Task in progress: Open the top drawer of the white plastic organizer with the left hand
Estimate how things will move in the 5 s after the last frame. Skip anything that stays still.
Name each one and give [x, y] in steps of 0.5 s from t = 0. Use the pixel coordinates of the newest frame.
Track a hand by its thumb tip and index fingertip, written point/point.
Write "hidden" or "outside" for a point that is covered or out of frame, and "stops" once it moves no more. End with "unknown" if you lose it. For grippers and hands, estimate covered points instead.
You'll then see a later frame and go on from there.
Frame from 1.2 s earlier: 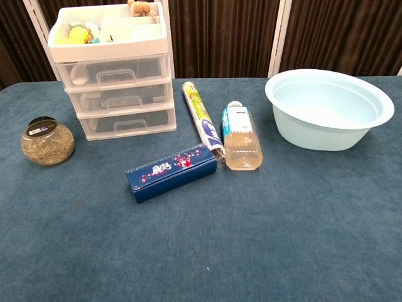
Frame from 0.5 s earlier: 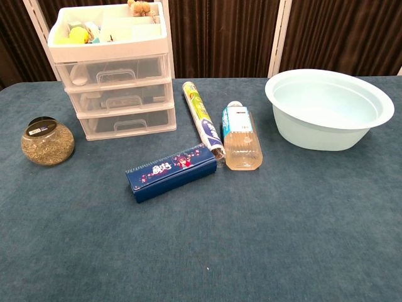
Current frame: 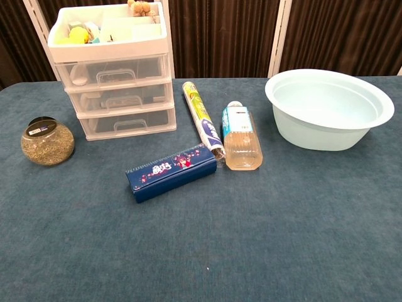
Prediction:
white plastic organizer: [114, 72] [114, 72] [114, 72] [115, 72] [121, 73] [126, 74] stops
clear plastic drawer: [114, 71] [114, 71] [114, 71] [115, 71] [121, 71] [128, 74] [130, 79] stops
left robot hand: outside [55, 97]/[72, 82] [108, 91]/[117, 81] [124, 93]/[129, 82] [142, 91]/[144, 81] [149, 95]/[153, 84] [147, 103]/[152, 89] [132, 106]/[144, 89] [116, 83]/[138, 70] [100, 70]/[121, 60] [95, 86]/[114, 77]

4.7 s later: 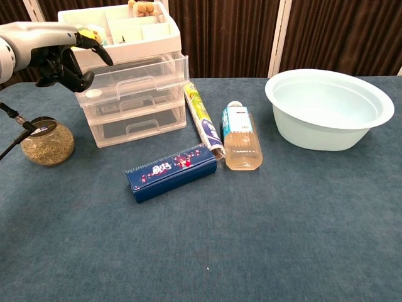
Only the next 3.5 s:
clear plastic drawer: [129, 79] [131, 80] [145, 86] [156, 88] [160, 87] [153, 88] [148, 88] [148, 88]
left robot hand: [92, 74]/[112, 64] [97, 94]/[115, 86] [120, 103]/[140, 97] [136, 109]/[156, 103] [144, 117]/[162, 96] [102, 132]/[126, 74] [53, 119]/[72, 60] [18, 87]/[23, 59]

